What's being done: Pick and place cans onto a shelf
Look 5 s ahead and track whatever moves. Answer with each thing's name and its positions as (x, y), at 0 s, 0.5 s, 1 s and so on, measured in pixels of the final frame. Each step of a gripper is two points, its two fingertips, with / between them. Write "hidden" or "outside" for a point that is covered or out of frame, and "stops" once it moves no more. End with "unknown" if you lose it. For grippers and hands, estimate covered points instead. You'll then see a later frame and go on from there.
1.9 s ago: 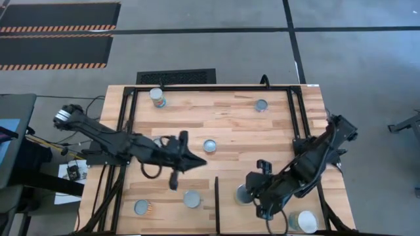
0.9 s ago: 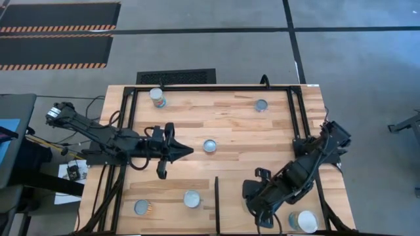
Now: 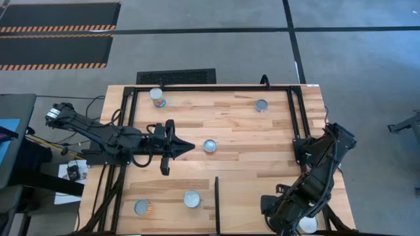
robot's left gripper: (195, 146)/(195, 146) (195, 145)/(195, 145) (195, 145)/(195, 145) (195, 145)/(195, 145) (195, 143)/(195, 143) (187, 135)/(187, 135) (187, 132)/(187, 132) (184, 129)/(184, 129) (183, 126)/(183, 126) (183, 125)/(183, 125) (179, 123)/(179, 123)
robot's right gripper: (279, 220)/(279, 220) (286, 214)/(286, 214) (288, 219)/(288, 219) (288, 223)/(288, 222) (262, 152)/(262, 152) (261, 110)/(261, 110) (265, 113)/(267, 115) (263, 109)/(267, 114) (259, 105)/(262, 112) (260, 104)/(262, 111) (262, 102)/(264, 109)

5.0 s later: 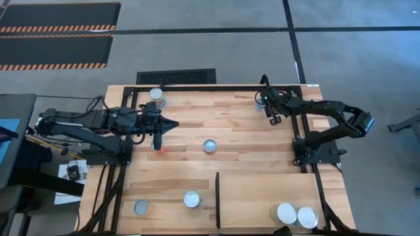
large yellow can: (283, 213) (283, 213) (283, 213) (283, 213) (283, 213) (283, 213) (283, 211) (281, 206) stops
small blue can: (261, 104) (261, 104) hidden hidden hidden hidden (285, 106) (285, 106) stops
robot's left gripper: (179, 123)/(179, 123) (177, 122)/(177, 122) (177, 122)/(177, 122) (177, 122)/(177, 122) (177, 121)/(177, 121) (179, 114)/(179, 114) (182, 116)/(182, 116) (183, 117)/(183, 117) (184, 109)/(184, 109) (187, 102)/(187, 102) (185, 98)/(185, 98)
robot's right gripper: (262, 102)/(264, 109) (261, 102)/(263, 109) (259, 109)/(260, 116) (258, 106)/(260, 112) (269, 116)/(269, 117) (283, 108)/(283, 108) (288, 109)/(291, 104) (282, 108)/(288, 100) (283, 103)/(284, 103) (285, 106)/(285, 107) (285, 107)/(285, 107)

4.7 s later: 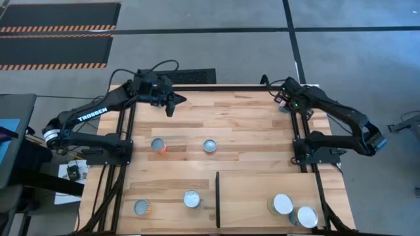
small blue can: (284, 107) (280, 107) (276, 107) (273, 109) (271, 114) (270, 116) (270, 117) hidden hidden (216, 123) (205, 122)
robot's left gripper: (186, 99)/(186, 99) (185, 98)/(185, 98) (185, 99)/(185, 99) (184, 96)/(184, 96) (184, 97)/(184, 97) (185, 99)/(185, 99) (184, 100)/(184, 100) (185, 100)/(185, 100) (188, 112)/(188, 112) (198, 121)/(195, 131) (201, 114)/(200, 127)
robot's right gripper: (287, 108)/(287, 108) (284, 105)/(284, 105) (285, 102)/(285, 103) (273, 101)/(273, 101) (272, 110)/(276, 112) (262, 111)/(276, 116) (265, 119)/(270, 120) (266, 118)/(272, 117) (248, 134)/(251, 128) (220, 125)/(221, 118) (213, 127)/(213, 120)

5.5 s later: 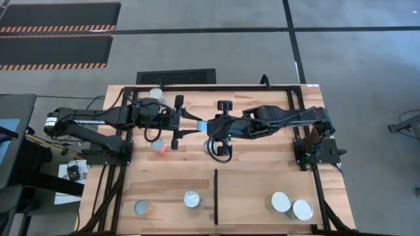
small blue can: (203, 126) (203, 123) (201, 114) (198, 102) (185, 99) (177, 102) (168, 104) (161, 104) (162, 106) stops
robot's left gripper: (202, 121)/(201, 130) (201, 118)/(200, 125) (196, 111)/(196, 117) (192, 99)/(194, 105) (179, 98)/(181, 103) (173, 102)/(175, 107) (163, 104)/(165, 108) (157, 103)/(159, 108) (158, 105)/(160, 110) (159, 107)/(162, 112) (160, 107)/(164, 115)
robot's right gripper: (209, 130)/(209, 122) (211, 133)/(214, 117) (221, 124)/(226, 121) (202, 106)/(204, 107) (212, 109)/(216, 110) (183, 112)/(183, 113) (175, 113)/(179, 118) (169, 105)/(172, 115) (169, 97)/(171, 107) (169, 102)/(170, 108) (169, 104)/(170, 108)

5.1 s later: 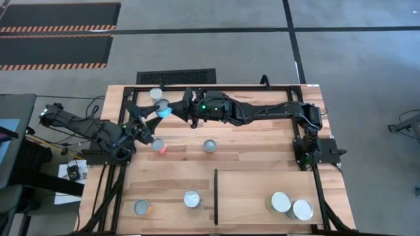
small blue can: (163, 108) (174, 94) (208, 138) (242, 182) (252, 200) (248, 196) (246, 192) (245, 191) hidden (245, 191) (245, 191)
robot's left gripper: (160, 107)/(164, 115) (142, 91)/(148, 100) (138, 100)/(139, 102) (147, 106)/(147, 106) (148, 107)/(148, 107) (148, 108)/(148, 108) (148, 108)/(148, 108) (151, 117)/(151, 117) (155, 134)/(155, 134) (155, 144)/(155, 144) (157, 137)/(157, 137)
robot's right gripper: (169, 103)/(171, 108) (180, 91)/(182, 94) (244, 142)/(245, 140) (256, 188)/(254, 184) (252, 200)/(250, 194) (248, 198)/(247, 189) (245, 190)/(244, 181) (242, 179)/(243, 178) (234, 188)/(234, 188) (206, 179)/(206, 178) (226, 181)/(225, 181)

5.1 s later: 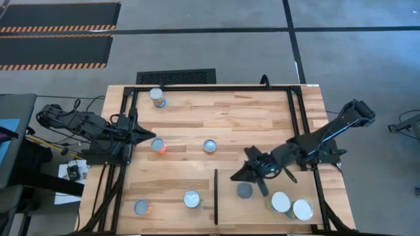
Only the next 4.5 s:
robot's right gripper: (231, 179)/(231, 179) (247, 194)/(247, 194) (244, 201)/(244, 201) (244, 195)/(244, 195) (244, 191)/(244, 191) (245, 199)/(245, 199) (256, 217)/(256, 216) (260, 220)/(260, 220) (246, 210)/(246, 210) (249, 210)/(249, 210)

